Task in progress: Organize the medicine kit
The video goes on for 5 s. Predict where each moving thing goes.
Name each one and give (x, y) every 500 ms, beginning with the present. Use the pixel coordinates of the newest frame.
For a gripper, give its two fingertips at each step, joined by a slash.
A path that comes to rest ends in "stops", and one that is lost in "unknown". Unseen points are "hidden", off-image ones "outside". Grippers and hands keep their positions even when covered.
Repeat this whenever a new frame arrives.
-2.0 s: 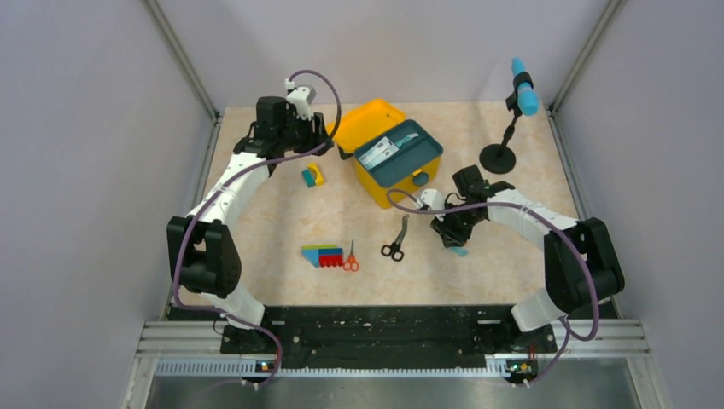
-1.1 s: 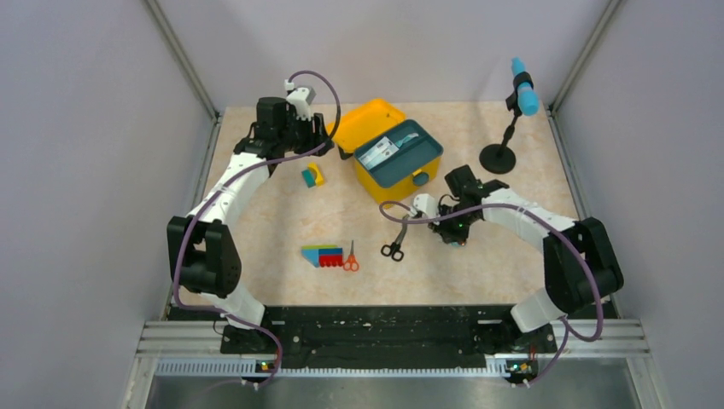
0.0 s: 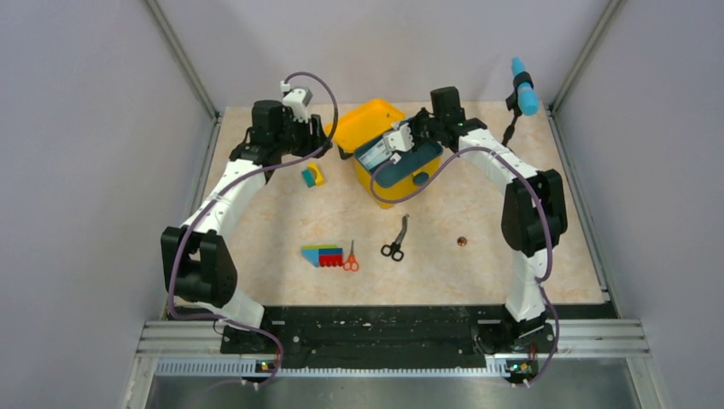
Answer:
robot's right gripper: (401, 125)/(401, 124) (408, 130)/(407, 124) (432, 141)/(440, 123) (453, 232)/(460, 222) (462, 245)/(469, 233) (461, 246)/(466, 236) (459, 244)/(461, 239) (450, 235)/(453, 229) (449, 244)/(452, 235) (452, 244)/(454, 238) (435, 204)/(438, 198)

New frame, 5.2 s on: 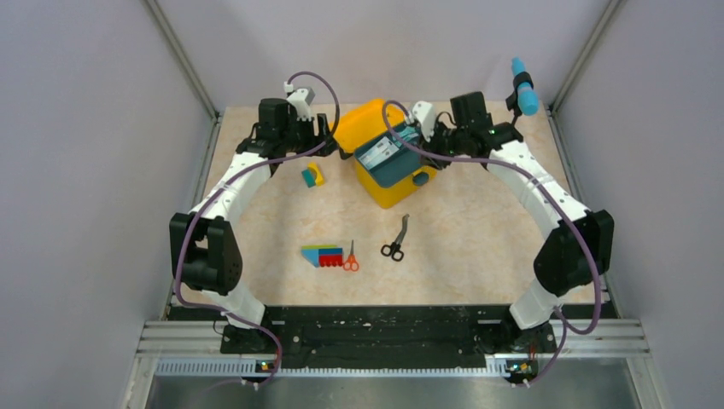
robot's left gripper: (318, 144)/(338, 145) (313, 144)/(333, 146) (307, 142)/(328, 145) (312, 172)/(329, 174) (328, 199)/(340, 202) (350, 227)/(360, 232) (361, 240)/(369, 243) (346, 215)/(356, 216) (334, 205)/(344, 205) (334, 206)/(344, 207) (348, 219)/(357, 218)
robot's right gripper: (421, 162)/(424, 156) (397, 135)/(401, 129) (396, 135)/(402, 127) (405, 178)/(408, 168) (400, 223)/(398, 216) (405, 251)/(403, 243) (403, 239)/(402, 230) (404, 215)/(398, 206) (409, 230)/(400, 223) (410, 227)/(405, 224) (409, 224)/(407, 222)

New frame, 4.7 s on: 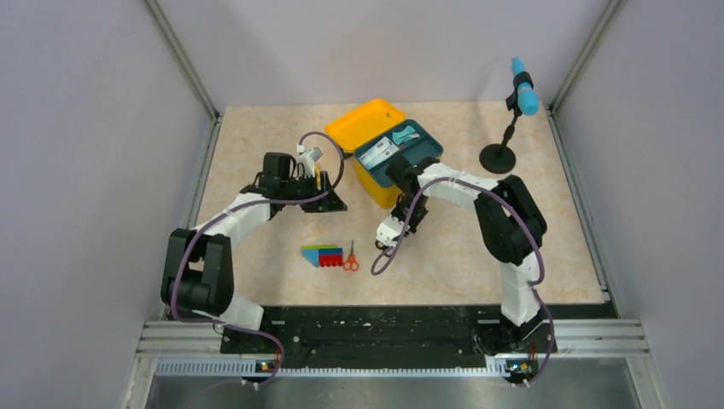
black-handled medical shears: (393, 237) (387, 229) (385, 225) (385, 225) (384, 226) (387, 201) (394, 175) (400, 169) stops
robot's left gripper: (337, 208)/(347, 207) (359, 223)/(367, 222) (366, 226)/(374, 224) (372, 225)/(372, 225) (371, 226)/(371, 226) (364, 208)/(364, 208) (378, 167)/(378, 167) (381, 167)/(385, 169) (353, 148)/(363, 152) (323, 188)/(331, 186) (297, 231)/(304, 224)
robot's right gripper: (410, 227)/(408, 225) (407, 220)/(405, 218) (404, 216)/(402, 214) (403, 215)/(401, 213) (424, 229)/(412, 209) (459, 204)/(470, 185) (452, 200)/(467, 186) (451, 204)/(466, 191) (426, 204)/(434, 185) (379, 233)/(376, 215) (365, 258)/(354, 242)

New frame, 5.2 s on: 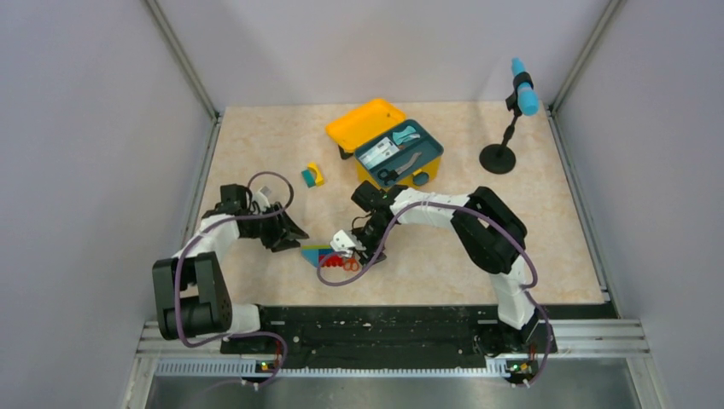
robot's left gripper: (300, 243)/(308, 235) (306, 257)/(313, 247) (302, 216)/(308, 209) (339, 240)/(346, 236) (349, 244)/(355, 243) (326, 246)/(334, 246) (351, 246)/(357, 251) (353, 261)/(357, 273) (346, 263)/(350, 273) (347, 265)/(348, 270) (353, 268)/(353, 268)
robot's right gripper: (363, 270)/(351, 256) (355, 270)/(346, 260) (361, 263)/(358, 258) (381, 259)/(379, 256) (402, 241)/(401, 237) (409, 237)/(409, 232) (422, 217)/(425, 212) (439, 192)/(445, 187) (439, 196)/(445, 190) (437, 199)/(442, 193) (437, 207)/(441, 201)

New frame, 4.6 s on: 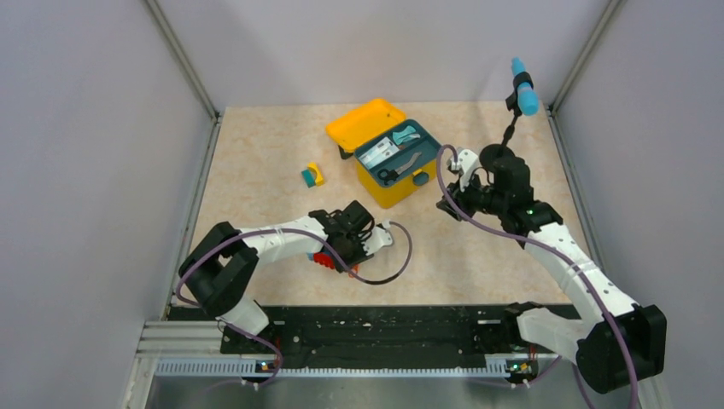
small orange scissors: (354, 264) (355, 263) (355, 263) (355, 263) (355, 263) (354, 265) (354, 266) (352, 268) (348, 268) (344, 269) (340, 271)
robot's left gripper: (346, 265)/(348, 270) (354, 265)/(354, 265) (349, 259)/(354, 264) (343, 253)/(351, 256) (331, 214)/(340, 210) (326, 221)/(334, 214) (337, 230)/(344, 224) (345, 220)/(352, 216) (338, 203)/(345, 199) (331, 200)/(338, 196) (333, 212)/(340, 207)
robot's right gripper: (438, 203)/(443, 197) (436, 210)/(440, 203) (419, 258)/(418, 248) (389, 268)/(384, 253) (360, 265)/(350, 250) (357, 273)/(350, 264) (358, 270)/(356, 266) (378, 264)/(374, 254) (356, 267)/(349, 251) (348, 277)/(342, 265) (345, 273)/(343, 268)

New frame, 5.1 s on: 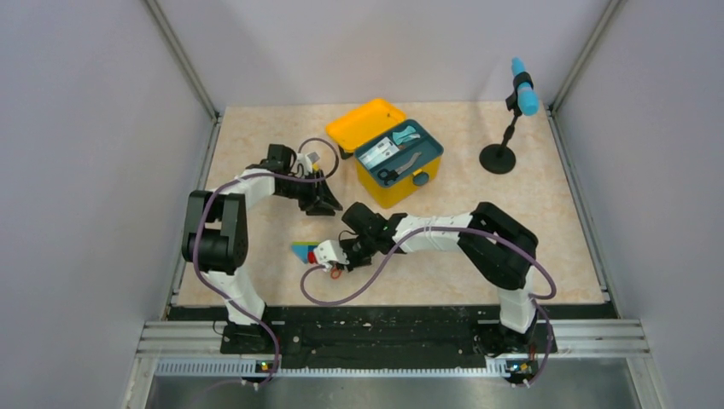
small orange scissors: (339, 268) (343, 264) (341, 264) (340, 264) (346, 258) (359, 250) (359, 249) (359, 248) (363, 247) stops
robot's left gripper: (335, 213)/(342, 208) (341, 214)/(348, 209) (335, 195)/(343, 192) (326, 188)/(333, 185) (327, 193)/(334, 189) (331, 199)/(338, 195) (335, 203)/(341, 198) (341, 223)/(348, 217) (342, 230)/(349, 224) (345, 230)/(352, 224) (338, 222)/(345, 215)
robot's right gripper: (346, 267)/(345, 264) (386, 248)/(385, 245) (352, 260)/(350, 243) (335, 269)/(333, 255) (339, 259)/(339, 255) (364, 249)/(364, 244) (364, 259)/(363, 246) (358, 250)/(358, 248) (363, 247)/(363, 246) (365, 246)/(365, 234) (358, 250)/(357, 237)

